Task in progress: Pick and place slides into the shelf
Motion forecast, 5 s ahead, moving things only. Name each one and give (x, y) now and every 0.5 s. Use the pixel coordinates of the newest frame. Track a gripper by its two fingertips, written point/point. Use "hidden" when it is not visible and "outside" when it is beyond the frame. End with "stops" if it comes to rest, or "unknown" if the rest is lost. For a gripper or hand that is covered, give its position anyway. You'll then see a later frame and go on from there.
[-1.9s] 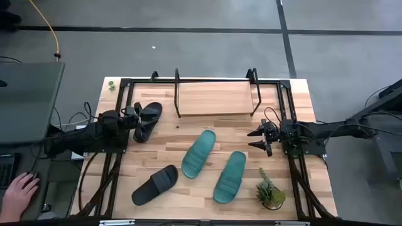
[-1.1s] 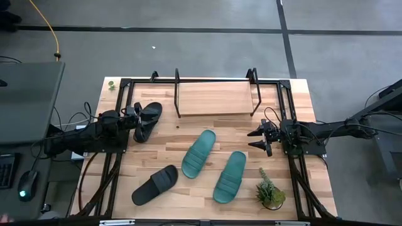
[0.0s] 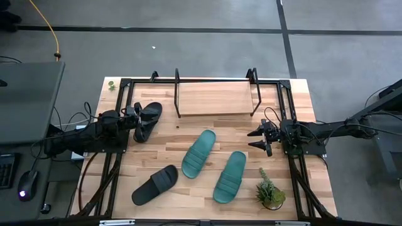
robot's left gripper: (158, 115)/(159, 121) (158, 115)/(159, 121) (158, 115)/(159, 121) (158, 115)/(159, 121) (158, 115)/(159, 121) (158, 115)/(159, 121) (158, 116)/(159, 121) (159, 122)/(158, 126) (158, 127)/(156, 131) stops
robot's right gripper: (248, 144)/(247, 136) (248, 144)/(247, 136) (248, 144)/(247, 136) (248, 144)/(247, 136) (248, 144)/(247, 136) (248, 144)/(247, 136) (247, 142)/(247, 134) (246, 137)/(247, 130) (247, 144)/(247, 138) (247, 154)/(246, 148) (242, 159)/(242, 152)

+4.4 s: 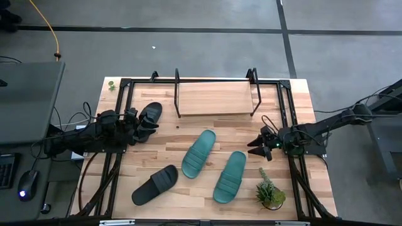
teal slide sandal: (229, 178) (228, 181) (227, 183) (225, 186) (225, 186) (225, 186) (225, 186) (225, 186) (225, 186) (226, 187) (220, 180)
robot's left gripper: (158, 127)/(156, 131) (158, 126)/(155, 130) (157, 130)/(153, 134) (160, 130)/(157, 134) (166, 130)/(164, 135) (168, 129)/(167, 134) (168, 128)/(166, 133) stops
robot's right gripper: (247, 152)/(247, 146) (244, 157)/(244, 151) (235, 172)/(235, 165) (228, 183)/(227, 176) (225, 178)/(225, 171) (223, 180)/(223, 173) (226, 186)/(226, 179) (227, 188)/(227, 181) (227, 191)/(227, 184) (227, 188)/(227, 187) (225, 186)/(225, 186)

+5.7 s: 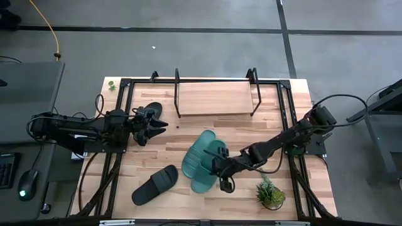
teal slide sandal: (209, 167) (200, 143) (195, 127) (196, 125) (199, 122) stops
robot's left gripper: (168, 125)/(167, 130) (168, 125)/(166, 129) (168, 125)/(166, 130) (167, 129)/(165, 135) (168, 129)/(165, 134) (172, 125)/(169, 133) (172, 125)/(169, 133) (172, 124)/(169, 132) (172, 122)/(170, 130) (179, 124)/(178, 131) (186, 127)/(186, 131)
robot's right gripper: (210, 172)/(210, 172) (194, 150)/(194, 150) (192, 132)/(192, 132) (195, 129)/(195, 129) stops

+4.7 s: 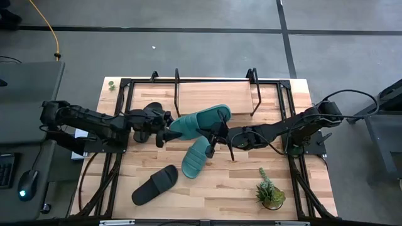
teal slide sandal: (200, 122) (200, 123) (199, 124) (197, 126) (195, 135) (193, 143) stops
robot's left gripper: (186, 128)/(184, 135) (186, 129)/(186, 130) (185, 129)/(185, 130) (181, 130)/(181, 131) (180, 135)/(179, 136) (179, 138)/(178, 139) stops
robot's right gripper: (197, 128)/(197, 128) (197, 131)/(197, 130) (196, 133)/(197, 130) (199, 136)/(201, 127) (211, 134)/(212, 126) (206, 137)/(205, 131) (204, 136)/(203, 131) (201, 144)/(199, 139) (193, 148)/(191, 143) (190, 144)/(188, 138) (188, 143)/(187, 140)

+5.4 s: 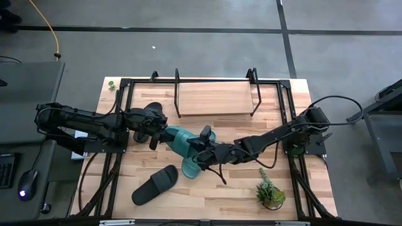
teal slide sandal: (192, 144) (192, 144) (192, 143) (197, 136) (204, 127) (211, 118) (217, 109) (225, 100) (226, 97) stops
robot's left gripper: (179, 138)/(178, 139) (179, 137)/(179, 139) (180, 132)/(179, 139) (174, 116)/(174, 125) (170, 118)/(170, 126) stops
robot's right gripper: (187, 141)/(187, 141) (188, 140)/(188, 140) (191, 138)/(191, 138) (199, 128)/(199, 128) (212, 109)/(212, 109) (215, 99)/(215, 99) (219, 97)/(219, 97) (234, 89)/(234, 89) stops

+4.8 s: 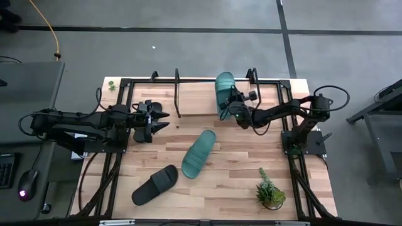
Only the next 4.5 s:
teal slide sandal: (225, 96) (224, 98) (224, 98) (224, 98) (224, 98) (223, 99) (221, 100) stops
robot's right gripper: (234, 87)/(234, 87) (232, 89)/(232, 89) (231, 89)/(231, 89) (229, 89)/(230, 89) (229, 90)/(231, 89) (227, 93)/(229, 92) (222, 96)/(228, 93) (221, 98)/(227, 95) (222, 98)/(228, 94) (224, 95)/(230, 92)

